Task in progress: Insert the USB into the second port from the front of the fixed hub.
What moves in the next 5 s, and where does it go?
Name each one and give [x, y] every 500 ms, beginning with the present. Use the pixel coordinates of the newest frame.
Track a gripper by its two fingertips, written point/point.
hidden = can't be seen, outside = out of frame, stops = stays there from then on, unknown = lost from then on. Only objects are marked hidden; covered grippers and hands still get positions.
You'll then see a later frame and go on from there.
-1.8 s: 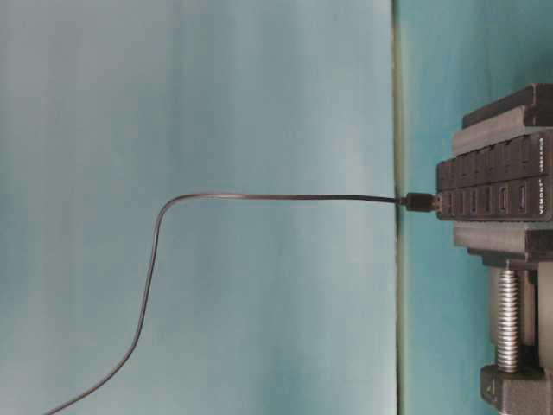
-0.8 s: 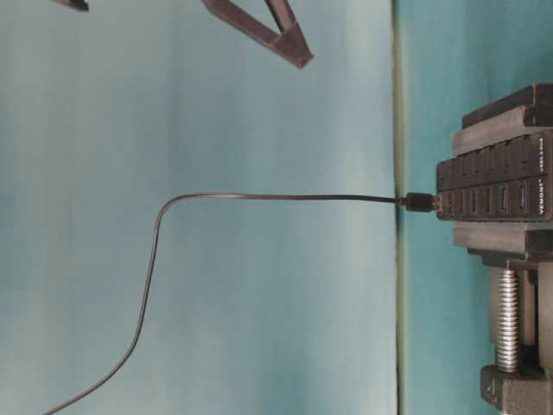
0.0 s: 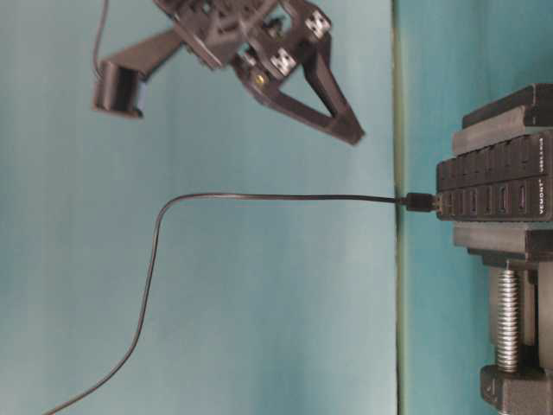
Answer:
black USB plug with cable: [422, 202] [422, 202] [422, 202] [422, 202] [422, 202] [422, 202] [422, 202] [420, 202] [379, 198] [341, 198] [359, 194]
black robot gripper: [358, 139]/[359, 137] [375, 154]/[377, 151] [392, 169]/[395, 165] [412, 179]/[412, 174] [414, 215]/[417, 205] [421, 222]/[423, 208] [412, 214]/[414, 208] [410, 214]/[412, 208] [362, 209]/[365, 204] [322, 210]/[325, 205] [338, 208]/[341, 202]

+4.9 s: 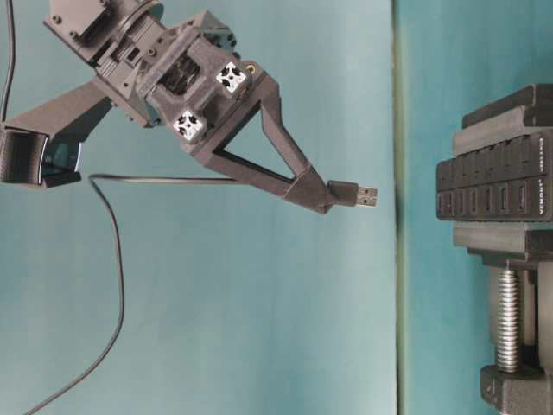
black USB plug with cable: [350, 195] [386, 194] [433, 191] [459, 192] [471, 196] [475, 198] [479, 200] [485, 200] stops
black robot gripper: [328, 208]/[332, 202] [366, 208]/[368, 202] [414, 208]/[416, 201] [441, 211]/[443, 204] [456, 216]/[457, 209] [463, 219]/[465, 211] [469, 222]/[472, 213] [480, 221]/[482, 213] [496, 214]/[490, 206] [515, 201]/[495, 195] [520, 200]/[496, 194]

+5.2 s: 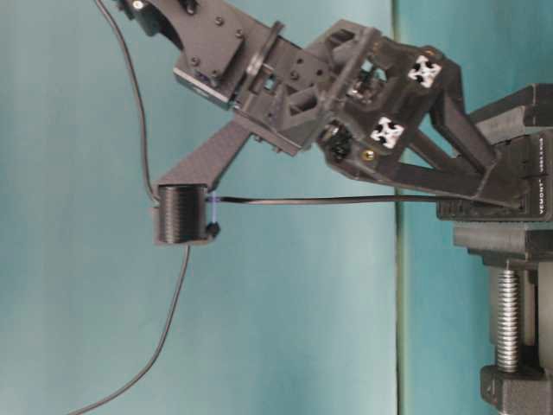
black robot gripper: [522, 200]/[496, 194] [444, 190]/[430, 187] [384, 109]/[363, 119] [374, 100]/[354, 113] [363, 91]/[345, 107] [357, 86]/[340, 103] [362, 86]/[343, 103] [376, 89]/[354, 107] [396, 94]/[371, 112] [414, 98]/[386, 114] [414, 98]/[386, 114]

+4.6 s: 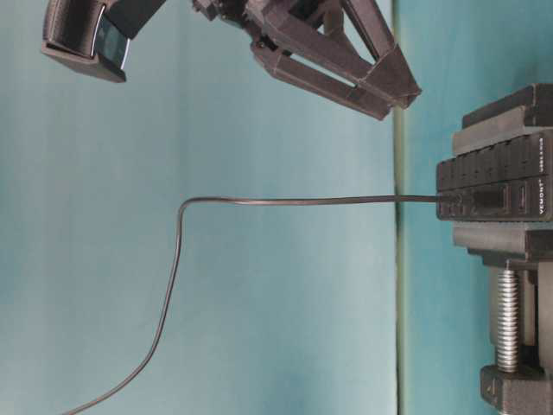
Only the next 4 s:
black robot gripper: [414, 98]/[386, 114] [414, 98]/[386, 114] [419, 98]/[391, 113] [422, 98]/[393, 113] [425, 98]/[395, 113] [429, 98]/[398, 113] [433, 97]/[401, 113] [436, 97]/[404, 113] [438, 97]/[406, 112]

